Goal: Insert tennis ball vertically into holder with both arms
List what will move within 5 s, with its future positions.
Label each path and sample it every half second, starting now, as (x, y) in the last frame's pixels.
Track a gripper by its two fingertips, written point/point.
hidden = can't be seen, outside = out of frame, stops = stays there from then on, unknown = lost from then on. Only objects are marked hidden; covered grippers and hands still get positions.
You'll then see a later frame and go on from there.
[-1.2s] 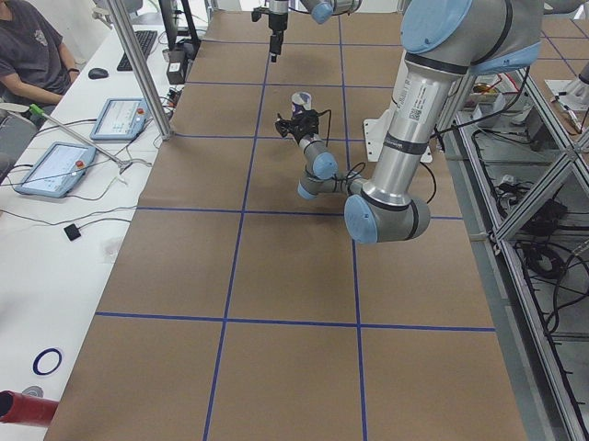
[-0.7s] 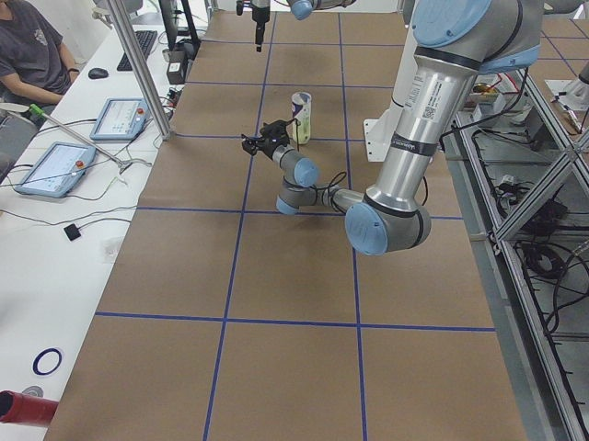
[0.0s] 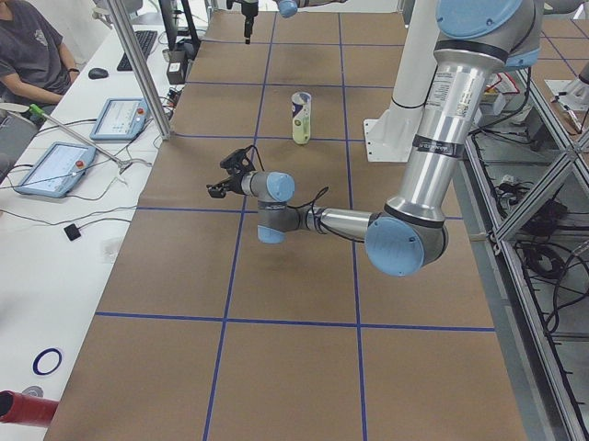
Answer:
robot's left gripper: (209, 185)/(228, 171) (195, 235)/(211, 215) (199, 271)/(211, 245) (214, 297)/(225, 267) (230, 284)/(234, 253) (241, 275)/(247, 244) (240, 296)/(253, 267) (256, 305)/(267, 275) (259, 302)/(268, 271) stops
robot's right gripper: (249, 46)/(251, 36) (244, 41)/(245, 32) (246, 33)/(247, 24) (254, 27)/(254, 18) (261, 24)/(262, 16) (267, 25)/(268, 17) (273, 23)/(273, 15) (274, 22)/(275, 14) (276, 20)/(277, 13) stops

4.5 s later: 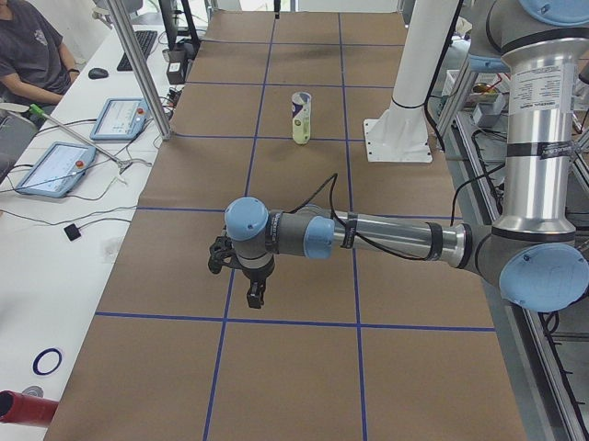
robot's left gripper: (260, 303)/(267, 272) (260, 304)/(267, 273) (262, 306)/(269, 275) (262, 308)/(269, 277) (262, 308)/(268, 277) (261, 307)/(268, 276) (259, 316)/(267, 285) (263, 307)/(269, 276) stops

